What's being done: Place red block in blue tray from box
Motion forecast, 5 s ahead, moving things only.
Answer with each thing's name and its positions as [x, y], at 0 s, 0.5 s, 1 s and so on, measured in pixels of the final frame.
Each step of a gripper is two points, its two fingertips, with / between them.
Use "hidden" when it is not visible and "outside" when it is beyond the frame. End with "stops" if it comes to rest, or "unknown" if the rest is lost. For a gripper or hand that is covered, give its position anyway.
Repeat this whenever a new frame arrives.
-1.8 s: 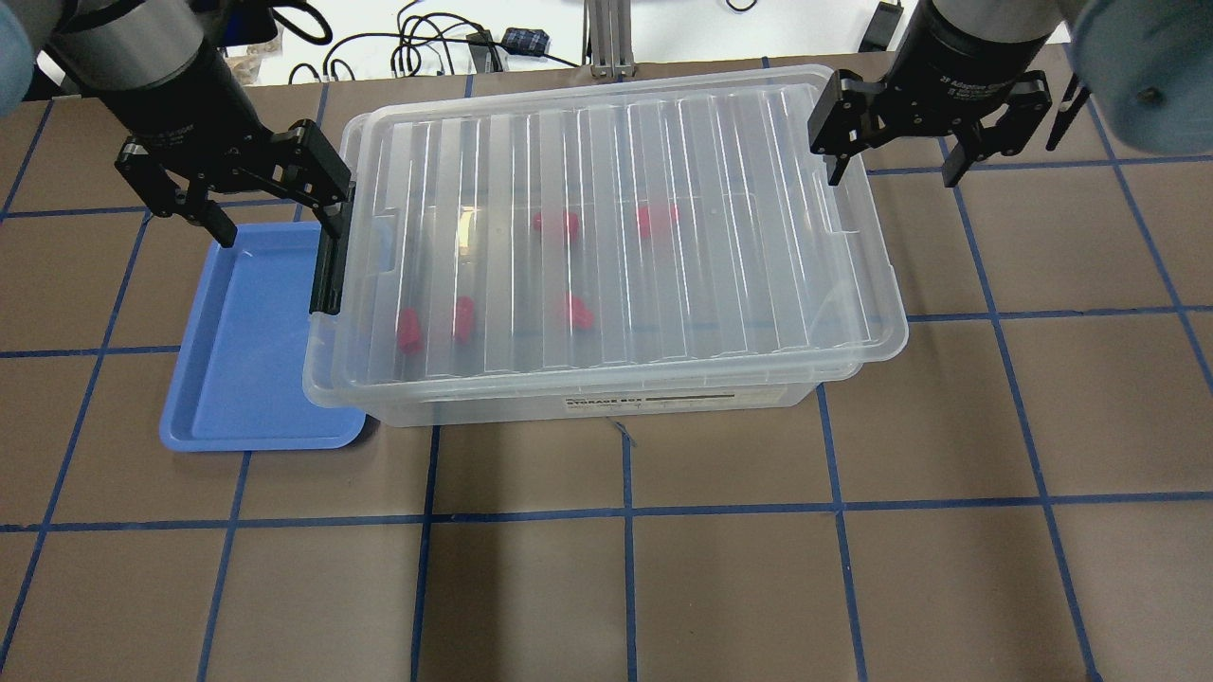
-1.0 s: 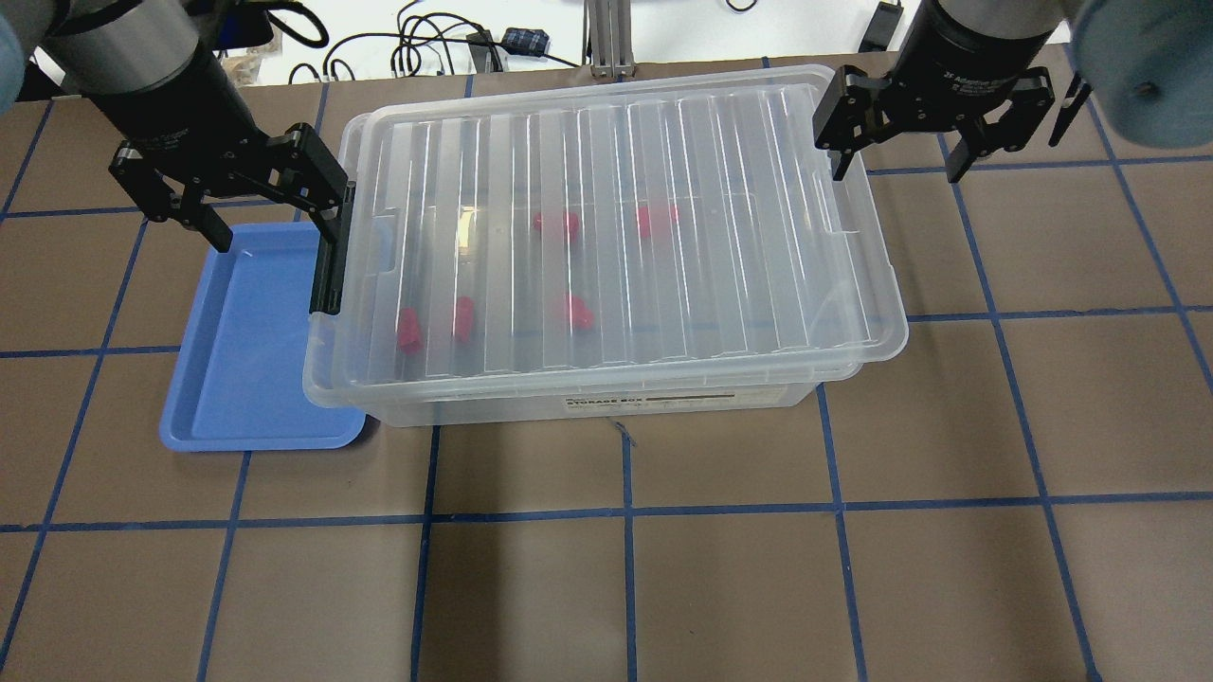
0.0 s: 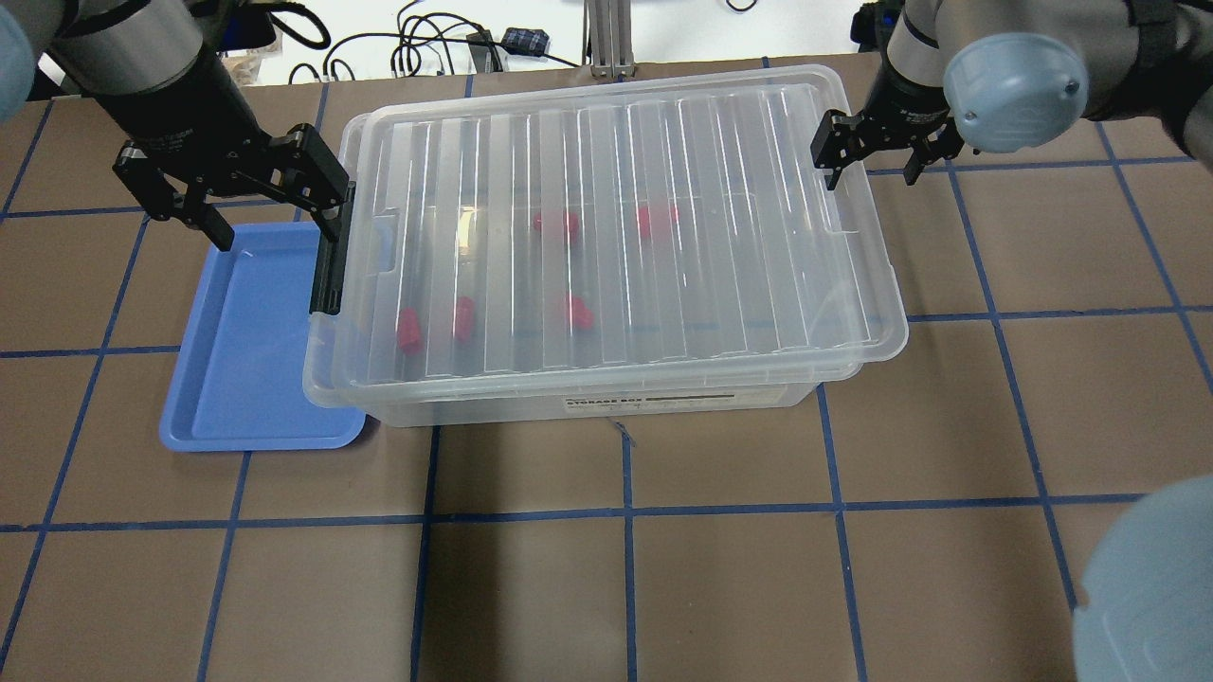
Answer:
clear plastic lid: [614, 229] [631, 229] [687, 225] [719, 223] [750, 221] [776, 219] stops
robot's left gripper: [280, 197]/[370, 193] [284, 197]/[373, 193] [284, 194]/[372, 191] [291, 179]/[377, 178] [318, 184]/[397, 189] [349, 204]/[418, 213] [379, 225]/[438, 235] [402, 238]/[458, 250] [417, 252]/[469, 264] [432, 264]/[481, 277] [437, 269]/[485, 281]
robot's right gripper: [841, 173]/[912, 172] [853, 175]/[923, 172] [903, 171]/[974, 167] [945, 167]/[1017, 163] [979, 168]/[1053, 165] [1001, 169]/[1075, 166] [1014, 164]/[1090, 162] [1024, 117]/[1110, 114] [925, 116]/[1022, 122] [836, 130]/[933, 141] [838, 132]/[936, 141]

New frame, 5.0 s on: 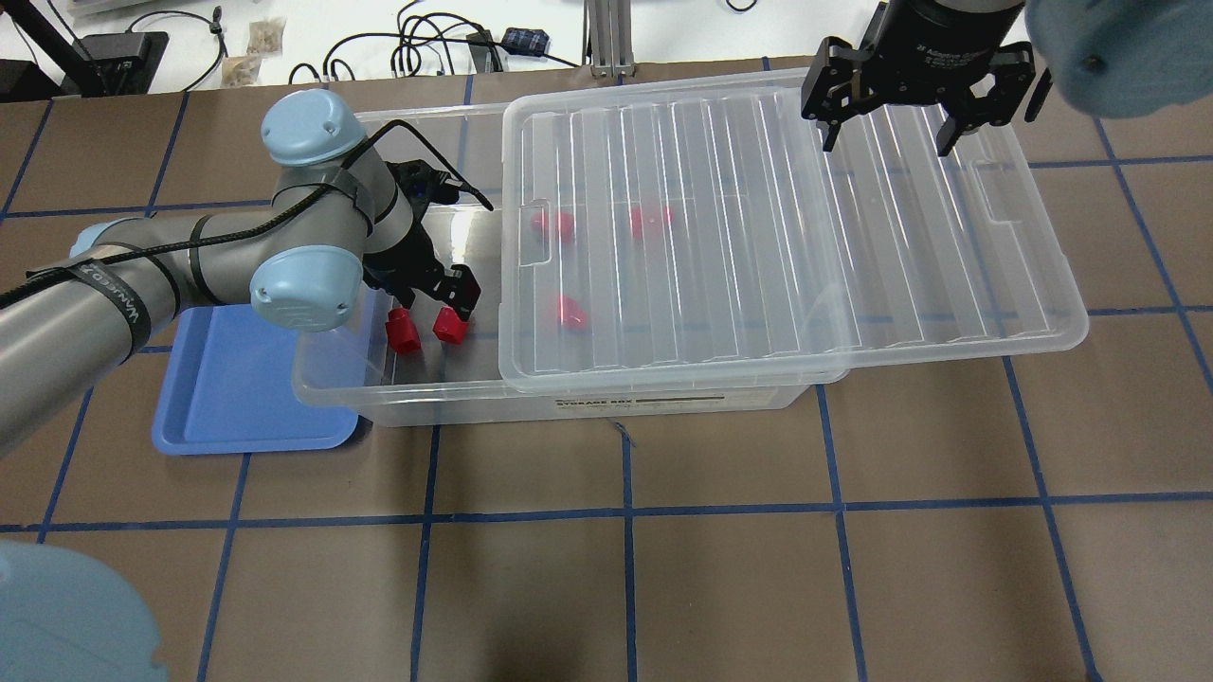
red block: [451, 322] [451, 322] [447, 315] [434, 295] [421, 274] [388, 251] [290, 224] [220, 217] [230, 263] [239, 307] [248, 321]
robot's left gripper: [438, 269]/[486, 282] [442, 274]/[489, 286] [446, 278]/[491, 290] [462, 287]/[478, 291] [457, 264]/[473, 269] [423, 209]/[442, 213] [323, 160]/[343, 161] [216, 178]/[236, 177] [240, 227]/[259, 225] [267, 266]/[285, 264] [270, 282]/[287, 281]
robot's right gripper: [839, 132]/[937, 141] [841, 132]/[939, 139] [841, 132]/[939, 139] [841, 132]/[939, 138] [842, 131]/[940, 138] [842, 131]/[939, 137] [843, 133]/[941, 138] [854, 131]/[952, 133] [982, 131]/[1079, 125] [1090, 165]/[1174, 152] [1063, 196]/[1138, 187]

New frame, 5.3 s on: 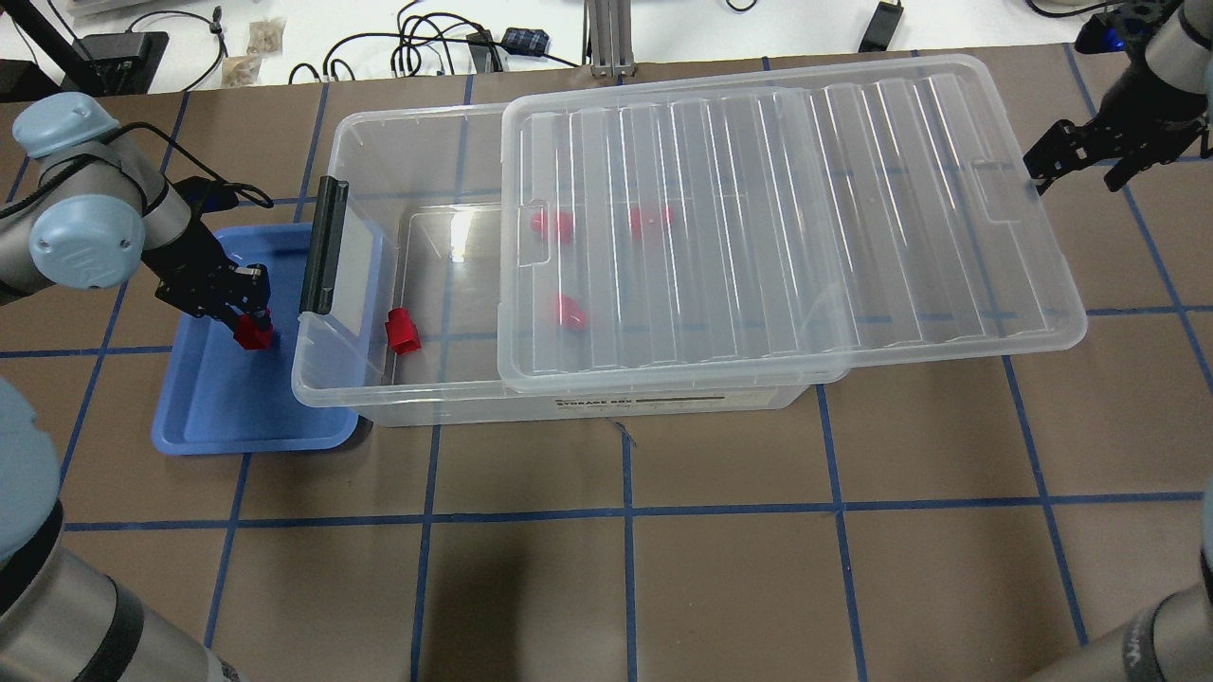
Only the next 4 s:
clear plastic lid: [779, 220] [735, 223] [681, 227] [638, 231] stops
robot's left gripper: [277, 286]/[295, 285] [265, 286]/[306, 283] [226, 254]/[287, 249] [164, 198]/[239, 193] [203, 184]/[288, 181] [285, 192]/[372, 193] [292, 198]/[379, 199] stops
robot's right gripper: [1035, 191]/[1108, 186] [992, 185]/[1063, 182] [945, 179]/[1017, 176] [889, 173]/[962, 172] [864, 170]/[938, 170] [869, 157]/[945, 156] [850, 126]/[938, 129] [800, 136]/[894, 141] [804, 136]/[899, 140]

